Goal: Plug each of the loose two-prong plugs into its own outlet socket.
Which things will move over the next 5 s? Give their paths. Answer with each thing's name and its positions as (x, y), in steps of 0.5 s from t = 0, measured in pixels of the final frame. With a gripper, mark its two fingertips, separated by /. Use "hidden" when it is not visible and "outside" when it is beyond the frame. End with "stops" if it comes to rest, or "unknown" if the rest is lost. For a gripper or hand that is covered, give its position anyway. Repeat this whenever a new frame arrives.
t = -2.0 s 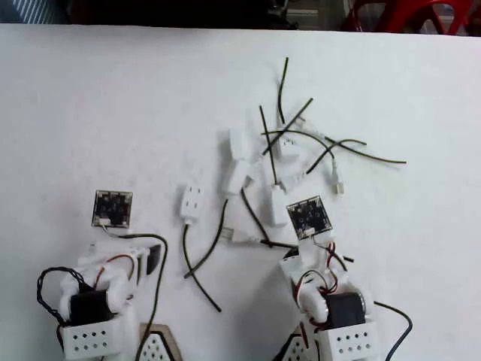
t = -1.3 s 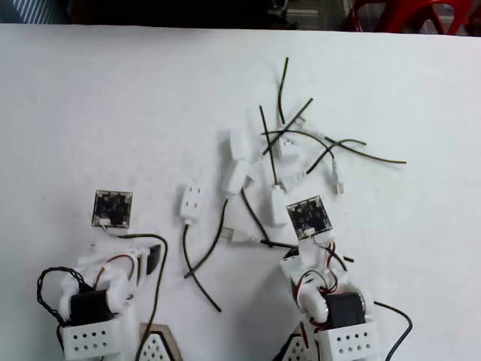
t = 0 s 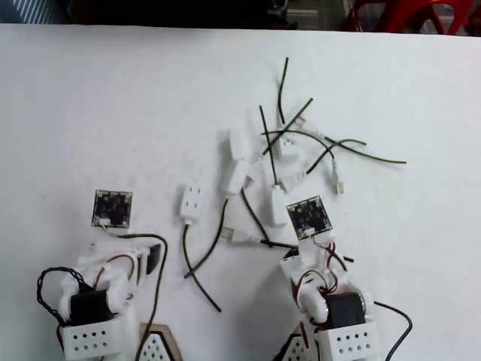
white outlet socket with cord: (243, 170) (243, 170) (243, 170) (242, 170) (239, 170) (223, 167) stops
white two-prong plug with cord: (271, 147) (271, 147) (271, 147) (271, 147) (271, 147) (270, 148) (266, 149) hidden (289, 214) (290, 188) (292, 191)
white two-prong plug with cord: (319, 156) (319, 156) (319, 156) (319, 156) (319, 156) (318, 156) (313, 156) hidden (301, 153) stops
right gripper: (288, 253)/(296, 250) (275, 229)/(285, 226) (263, 205)/(273, 201) (250, 184)/(263, 179) (236, 169)/(258, 163) (230, 160)/(260, 164) (232, 161)/(259, 163) (239, 151)/(265, 153) (284, 180)/(309, 179) (294, 202)/(319, 202) (295, 209)/(322, 210)

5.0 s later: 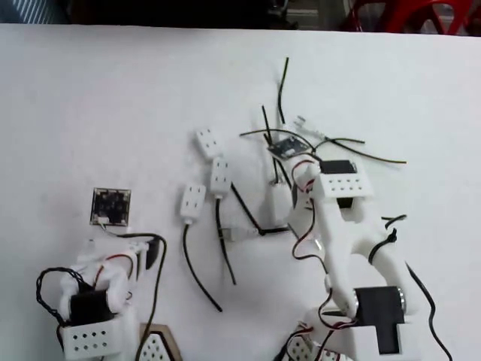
white outlet socket with cord: (193, 226) (193, 226) (193, 226) (193, 226) (193, 226) (193, 226) (193, 226) (193, 226) (193, 226) (189, 224) (172, 214)
white two-prong plug with cord: (292, 191) (296, 193) (300, 196) (302, 184) (293, 151) (245, 147) (202, 166) (233, 171) (260, 175) (270, 174) (269, 177)
left gripper: (158, 240)/(151, 243) (158, 240)/(151, 243) (158, 240)/(151, 243) (154, 228)/(147, 232) (143, 202)/(136, 207) (135, 185)/(129, 187) (168, 171)/(159, 171) (186, 184)/(178, 181) (202, 198)/(191, 190) (203, 213)/(184, 193) (192, 203)/(175, 188)
right gripper: (295, 209)/(322, 210) (300, 210)/(323, 213) (307, 214)/(321, 213) (308, 208)/(320, 206) (293, 198)/(307, 195) (240, 185)/(258, 181) (203, 200)/(220, 193) (215, 192)/(231, 187) (227, 184)/(244, 181) (241, 179)/(257, 177) (241, 182)/(258, 180)

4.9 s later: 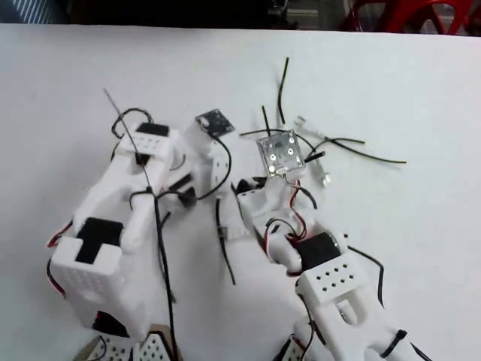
white outlet socket with cord: (174, 215) (167, 209) (165, 208) (165, 208) (165, 208) (165, 208) (165, 208) (165, 208) (165, 208) (164, 182) (160, 138)
white two-prong plug with cord: (269, 177) (269, 177) (243, 173) (195, 165) (181, 160) (176, 156) (177, 152) (177, 153) (176, 155) (179, 130) (185, 88)
left gripper: (192, 205)/(176, 189) (189, 198)/(170, 183) (152, 186)/(133, 171) (135, 200)/(118, 192) (130, 205)/(113, 199) (126, 206)/(110, 201) stops
right gripper: (241, 182)/(258, 180) (241, 182)/(258, 180) (224, 181)/(239, 178) (186, 187)/(200, 180) (176, 188)/(190, 180) (174, 187)/(188, 179) (175, 185)/(189, 177) (175, 186)/(189, 178) (174, 188)/(188, 179) (173, 163)/(188, 155) (172, 123)/(186, 114)

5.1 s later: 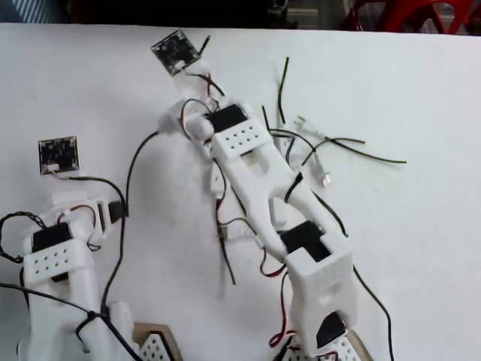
white outlet socket with cord: (159, 135) (166, 150) stops
white two-prong plug with cord: (186, 86) (178, 102) stops
white two-prong plug with cord: (301, 153) (301, 153) (301, 153) hidden (301, 153) (301, 153) (301, 153) (303, 156) (277, 161) (210, 160) (188, 174)
left gripper: (126, 207)/(110, 202) (126, 207)/(110, 202) (126, 208)/(110, 204) (126, 208)/(110, 204) (126, 208)/(110, 204) (126, 208)/(110, 204) (126, 208)/(110, 204) (126, 208)/(110, 204) (126, 208)/(110, 204) (161, 190)/(147, 185) (209, 184)/(195, 176)
right gripper: (171, 120)/(186, 112) (174, 130)/(195, 120) (179, 146)/(201, 133) (257, 153)/(281, 148) (299, 162)/(324, 161) (309, 162)/(330, 164) (312, 164)/(329, 165) (315, 171)/(328, 171) (293, 174)/(307, 171) (233, 190)/(247, 183) (206, 196)/(221, 189)

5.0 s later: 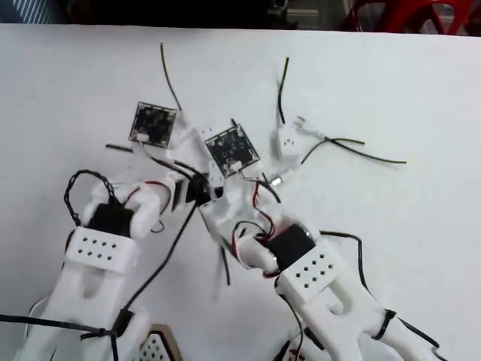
white outlet socket with cord: (218, 199) (218, 199) (218, 199) (218, 199) (211, 201) (192, 204) (180, 214) (177, 220) stops
white two-prong plug with cord: (188, 174) (200, 180) (229, 178) (281, 148) (286, 148) (286, 149) (285, 149) (248, 168) (209, 177) (192, 176) (193, 177)
left gripper: (209, 184)/(195, 176) (219, 185)/(206, 178) (207, 176)/(190, 177) (217, 184)/(197, 173) (233, 187)/(208, 172) (221, 188)/(203, 174) (209, 205)/(193, 189) (183, 204)/(167, 192) (152, 205)/(138, 201) (138, 211)/(126, 209) (137, 211)/(124, 210)
right gripper: (206, 196)/(221, 189) (207, 202)/(222, 195) (228, 186)/(245, 182) (272, 155)/(292, 157) (276, 156)/(296, 158) (276, 156)/(296, 158) (276, 156)/(296, 158) (248, 173)/(266, 171) (215, 191)/(230, 185) (201, 197)/(215, 190) (200, 198)/(214, 190)

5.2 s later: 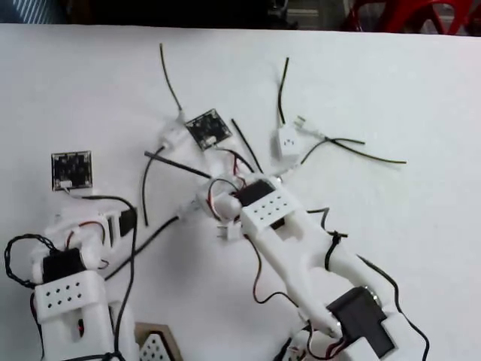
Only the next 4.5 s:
white two-prong plug with cord: (195, 178) (196, 178) (193, 179) (183, 180) (189, 175) (177, 187) (181, 187) (187, 192) (190, 198) (191, 202)
right gripper: (201, 198)/(216, 190) (202, 199)/(216, 191) (201, 197)/(215, 190) (196, 200)/(210, 193) (199, 198)/(213, 191) (195, 204)/(209, 196) (196, 206)/(211, 199) (200, 211)/(214, 203) stops

